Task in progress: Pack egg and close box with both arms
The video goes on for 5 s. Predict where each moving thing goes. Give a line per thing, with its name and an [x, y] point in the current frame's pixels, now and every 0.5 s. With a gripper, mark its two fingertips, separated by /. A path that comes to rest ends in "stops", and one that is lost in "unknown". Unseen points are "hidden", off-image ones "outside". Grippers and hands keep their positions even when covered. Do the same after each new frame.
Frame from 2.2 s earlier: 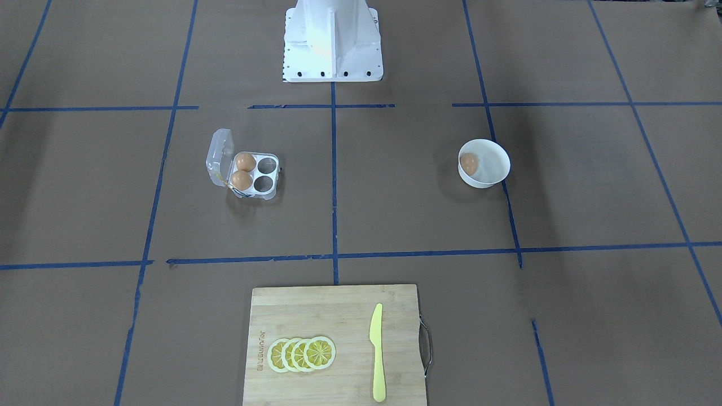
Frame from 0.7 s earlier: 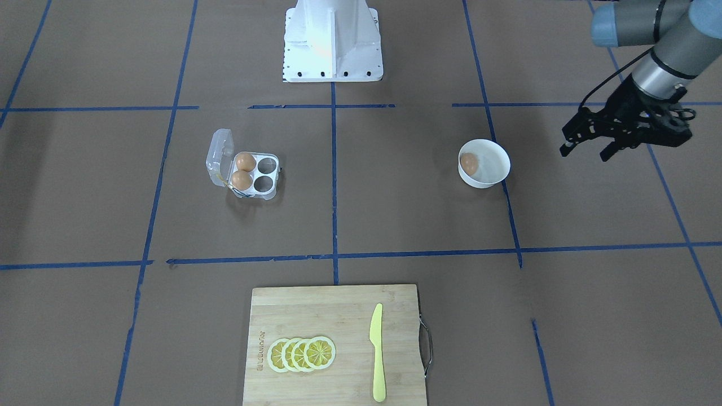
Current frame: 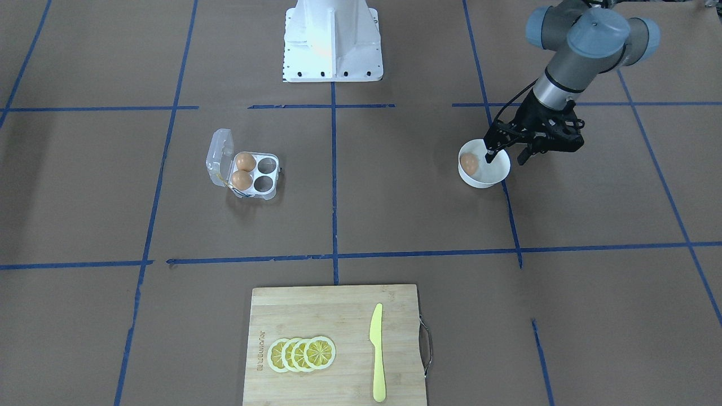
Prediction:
brown egg: [469, 164] [470, 164] [470, 164] [471, 164] [473, 164] [474, 163] [476, 163] [477, 163] [469, 163] [441, 163] [413, 163]
robot's left gripper: [520, 163]/[490, 160] [504, 165]/[475, 162] [496, 169]/[467, 167] [494, 170]/[466, 168] [491, 168]/[463, 166] [488, 167]/[463, 165] [487, 167]/[465, 165] [488, 167]/[466, 165] [485, 166]/[468, 164] [506, 158]/[488, 155] [436, 169]/[417, 164]

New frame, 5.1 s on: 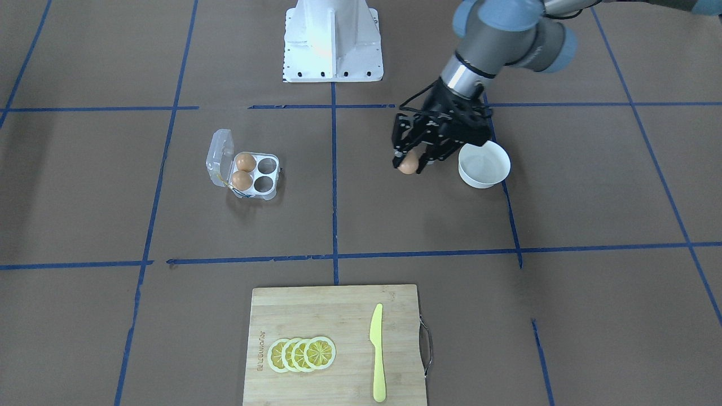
brown egg: [408, 164] [337, 164] [270, 164] [266, 174] [262, 182] stops
robot's left gripper: [416, 171]/[397, 166] [323, 165]/[305, 157] [278, 174]/[259, 164] [273, 178]/[254, 169] [279, 173]/[242, 155] [316, 167]/[277, 151] [382, 157]/[340, 145] [459, 181]/[412, 172] [557, 200]/[504, 189] [615, 208]/[559, 195] [628, 207]/[573, 195]
robot's right gripper: outside outside outside outside outside outside [24, 156]/outside [109, 149]/[109, 149] [196, 144]/[196, 144] [276, 140]/[276, 140] [293, 133]/[276, 140]

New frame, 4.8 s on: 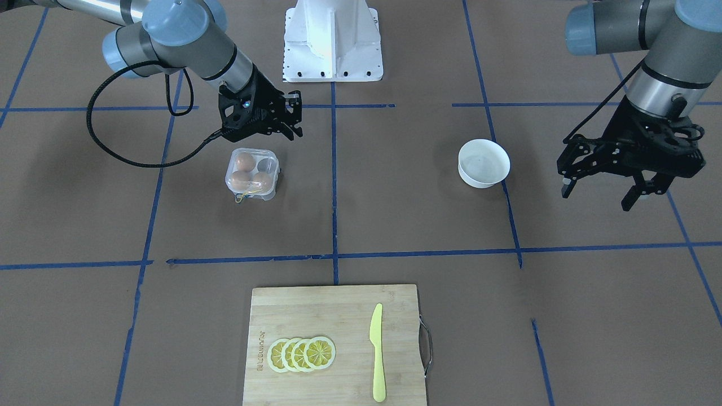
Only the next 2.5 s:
robot's left gripper: [622, 208]/[566, 196] [655, 201]/[601, 190] outside/[673, 175] outside/[713, 167] outside/[719, 153] outside
robot's right gripper: [298, 131]/[291, 134] [249, 148]/[213, 158] [87, 177]/[41, 185] outside outside outside

